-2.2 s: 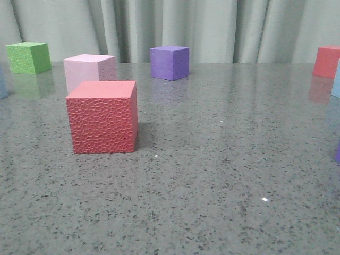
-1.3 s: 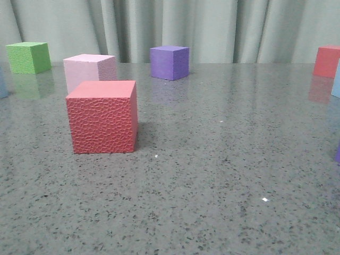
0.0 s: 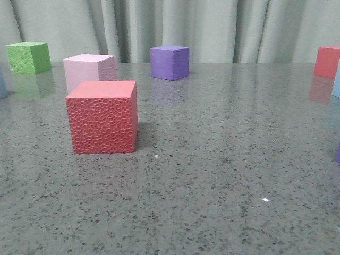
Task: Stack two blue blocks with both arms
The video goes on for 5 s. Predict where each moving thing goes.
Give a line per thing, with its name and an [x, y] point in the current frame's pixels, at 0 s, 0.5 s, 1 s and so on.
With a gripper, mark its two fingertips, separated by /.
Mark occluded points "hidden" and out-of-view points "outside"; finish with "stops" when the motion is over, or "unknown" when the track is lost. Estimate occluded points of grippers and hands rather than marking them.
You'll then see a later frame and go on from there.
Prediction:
light blue block: [338, 81] [338, 81] [338, 81] [338, 81] [338, 81] [338, 81] [338, 81] [338, 81] [338, 81] [333, 52] [314, 13]
robot's right gripper: outside outside outside outside outside outside outside outside outside outside [303, 0]/[333, 6]

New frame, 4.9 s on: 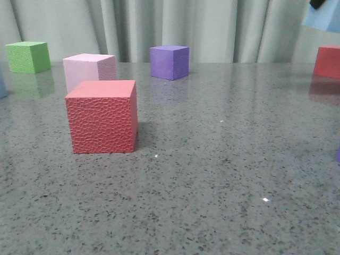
light blue block: [326, 13] [264, 12] [220, 40] [205, 53] [202, 67] [198, 75] [195, 77] stops
robot's right gripper: [321, 7]/outside [245, 4]/[276, 10] [198, 34]/[228, 42] [188, 48]/[216, 56] [186, 63]/[214, 70] [184, 67]/[211, 74] [179, 66]/[213, 75] [177, 32]/[212, 42] outside outside outside

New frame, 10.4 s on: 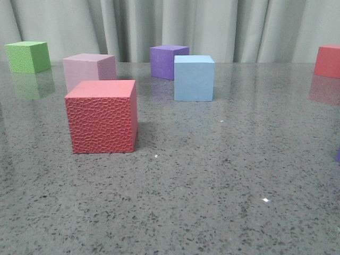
light blue block: hidden [165, 4] [171, 6] [182, 6] [187, 16] [189, 25] [189, 29] [188, 32] [190, 34] [193, 39] [193, 40]
robot's left gripper: outside outside outside outside [173, 2]/[180, 12] [177, 2]/[182, 13] [179, 12]/[184, 22] [179, 14]/[182, 25] [179, 13]/[182, 25] [179, 10]/[184, 26] outside/[191, 3]

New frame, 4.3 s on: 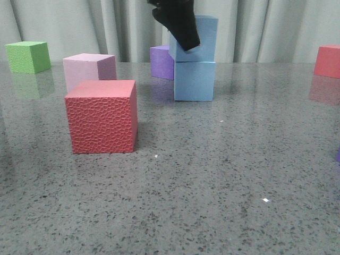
robot's left gripper: [178, 12]/[183, 26] [180, 9]/[186, 24] outside outside outside outside outside outside outside outside outside

